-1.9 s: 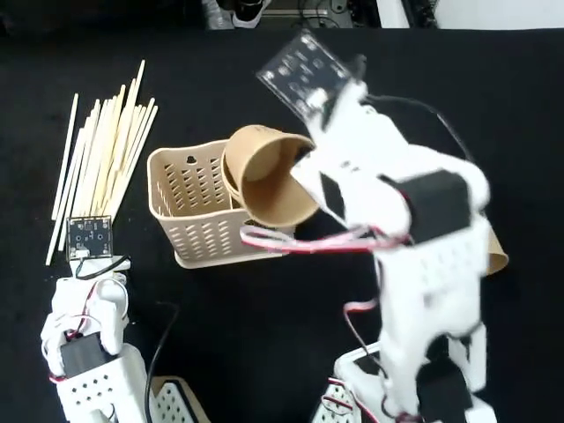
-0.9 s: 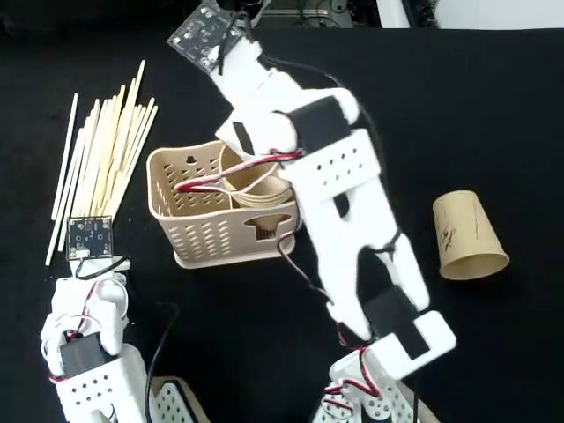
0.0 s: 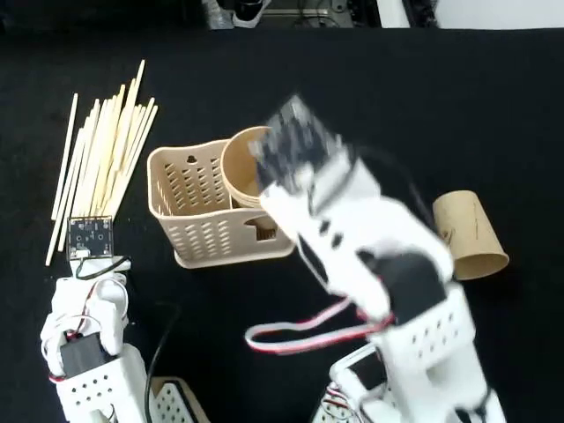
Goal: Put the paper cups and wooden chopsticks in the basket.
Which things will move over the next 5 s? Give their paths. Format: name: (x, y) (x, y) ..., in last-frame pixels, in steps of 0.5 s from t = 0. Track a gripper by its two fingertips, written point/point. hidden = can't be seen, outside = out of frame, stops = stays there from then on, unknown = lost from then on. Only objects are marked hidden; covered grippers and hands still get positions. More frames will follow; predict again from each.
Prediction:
brown paper cup: (469, 236) (469, 236) (469, 236) (469, 236) (465, 234) (453, 220) (445, 192) (342, 176) (278, 167) (275, 160) (270, 153)
right gripper: (266, 173)/(282, 153) (267, 183)/(298, 169) (401, 211)/(430, 181) (449, 254)/(495, 236) (458, 252)/(489, 233) (462, 223)/(474, 218) (458, 180)/(470, 176) (362, 165)/(373, 155) (301, 152)/(311, 141) (294, 140)/(306, 132) (289, 136)/(302, 129)

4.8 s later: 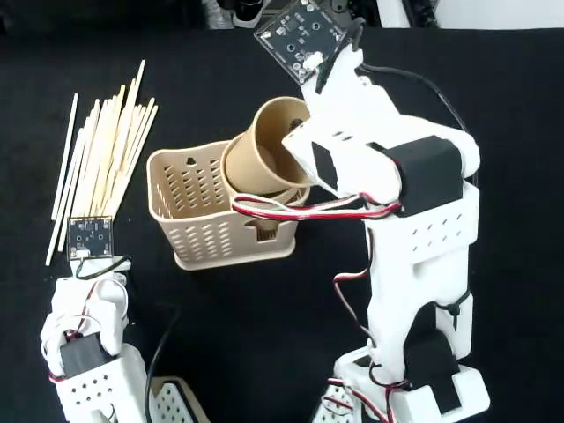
brown paper cup: (263, 177) (258, 184) (254, 191) (250, 197) (262, 226) (250, 195) stops
brown paper cup: (273, 148) (266, 161) (258, 174) (250, 188) (263, 220) (249, 187) (250, 191) stops
beige plastic basket: (227, 203) (224, 205) (221, 208) (218, 211) (221, 226) (215, 217) stops
left gripper: (92, 263)/(99, 263) (92, 263)/(99, 263) (92, 263)/(99, 263) (92, 263)/(99, 263) (92, 263)/(99, 263) (82, 264)/(90, 264) (58, 269)/(67, 268) (37, 225)/(48, 223) (55, 187)/(75, 184) (72, 149)/(102, 145) (84, 149)/(107, 148)
right gripper: (294, 128)/(307, 123) (281, 148)/(295, 138) (267, 169)/(283, 153) (254, 189)/(271, 167) (263, 216)/(284, 196) (311, 181)/(331, 172) (436, 198)/(449, 196) (425, 245)/(435, 245) (416, 248)/(427, 248) (408, 251)/(418, 251) (406, 252)/(416, 252)

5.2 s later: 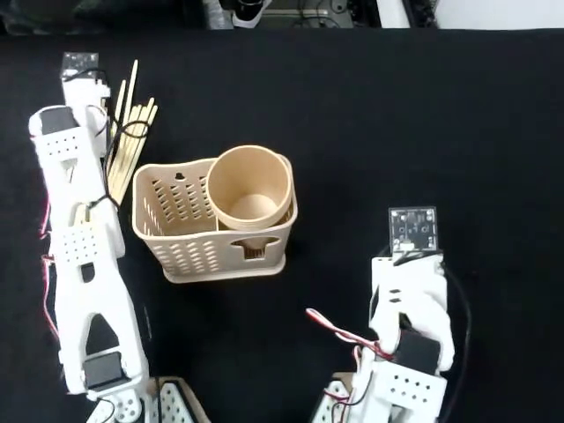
wooden chopstick: (93, 160) (86, 155) (55, 141) (50, 121) (45, 100) (54, 101) (132, 124) (194, 214) (204, 236) stops
wooden chopstick: (86, 164) (79, 157) (51, 145) (54, 168) (57, 191) (58, 204) (57, 207) (57, 208) (56, 212) (54, 218) (44, 211)
wooden chopstick: (102, 145) (95, 141) (81, 145) (119, 146) (157, 147) (179, 148) stops
wooden chopstick: (96, 161) (89, 156) (62, 148) (94, 163) (127, 177) (146, 186) stops
wooden chopstick: (99, 159) (92, 153) (63, 146) (97, 155) (131, 164) (153, 163) stops
left gripper: (86, 150)/(102, 150) (79, 139)/(95, 139) (49, 113)/(64, 113) (46, 105)/(60, 103) (43, 97)/(55, 92) (44, 95)/(54, 89) (127, 125)/(139, 120) (29, 151)/(71, 127) (0, 169)/(36, 146) (0, 186)/(20, 169) (0, 187)/(5, 179)

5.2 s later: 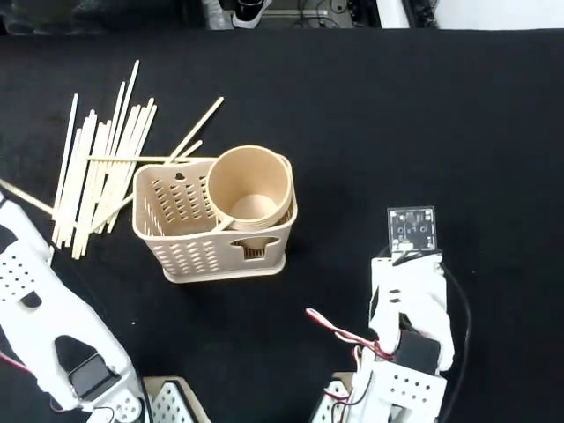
wooden chopstick: (35, 202) (40, 148) (75, 152) (100, 135) (145, 164) (204, 189) stops
wooden chopstick: (179, 148) (179, 148) (179, 148) (179, 148) (179, 148) (179, 148) (179, 148) (179, 148) (179, 148) (234, 162) (240, 164)
wooden chopstick: (154, 160) (154, 160) (154, 160) (154, 160) (154, 160) (154, 160) (154, 160) (154, 160) (176, 159) (187, 164) (185, 141)
wooden chopstick: (123, 169) (123, 169) (123, 169) (123, 169) (123, 169) (123, 169) (123, 169) (123, 169) (113, 166) (106, 167) (75, 157)
wooden chopstick: (128, 162) (128, 162) (128, 162) (128, 162) (128, 162) (128, 162) (128, 162) (128, 162) (122, 157) (111, 166) (85, 155)
wooden chopstick: (118, 169) (118, 169) (118, 169) (118, 169) (118, 169) (118, 169) (118, 169) (118, 169) (109, 167) (104, 167) (72, 159)
wooden chopstick: (132, 168) (132, 168) (132, 168) (132, 168) (132, 168) (132, 168) (132, 168) (132, 168) (120, 166) (113, 169) (87, 157)
left gripper: (0, 178)/(0, 174) outside (28, 90)/(39, 81) (67, 100)/(78, 92) (123, 130)/(134, 124) (78, 141)/(134, 139) (74, 148)/(115, 148) (100, 159)/(132, 157) (106, 159)/(130, 154) (107, 162)/(124, 161) (72, 151)/(87, 149)

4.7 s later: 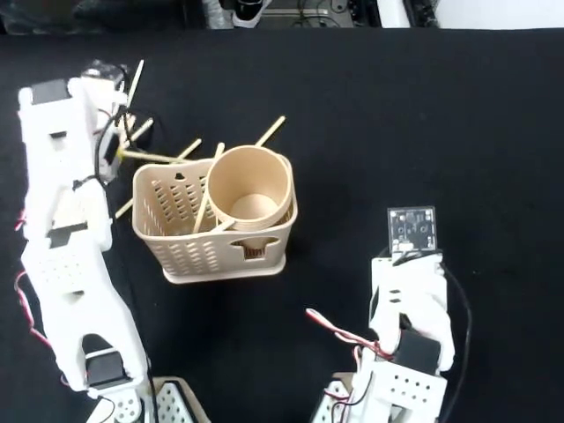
wooden chopstick: (185, 161) (185, 128) (201, 109) stops
wooden chopstick: (101, 162) (57, 154) (22, 163) (62, 142) (101, 120) (154, 141) (197, 192) stops
wooden chopstick: (106, 162) (70, 151) (26, 172) (18, 214) (9, 255) (20, 308) (42, 349) (42, 349) (42, 349) hidden hidden
wooden chopstick: (99, 163) (55, 157) (22, 167) (91, 195) (160, 222) (201, 238) stops
wooden chopstick: (107, 166) (74, 152) (100, 178) (109, 185) (118, 192) (123, 196) stops
left gripper: (104, 155)/(120, 153) (51, 148)/(65, 146) (9, 141)/(23, 137) (55, 135)/(68, 131) (101, 129)/(112, 125) (130, 137)/(153, 134) (80, 183)/(111, 174) (0, 225)/(18, 203) outside outside outside

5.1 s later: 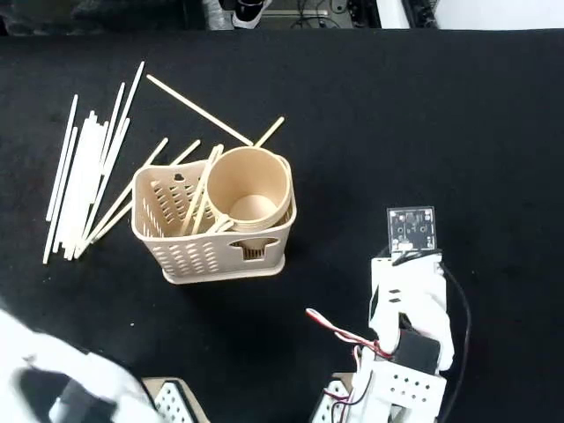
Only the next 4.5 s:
wooden chopstick: hidden (63, 319) (62, 318) (50, 304) (30, 254) (9, 204) (70, 146) (132, 161) (160, 177) (181, 189)
left gripper: outside (0, 211)/(0, 195) (0, 262)/(1, 237) (0, 269)/(7, 247) outside outside (32, 101)/(47, 94) (94, 115)/(116, 108) (77, 120)/(106, 112) (37, 123)/(72, 113)

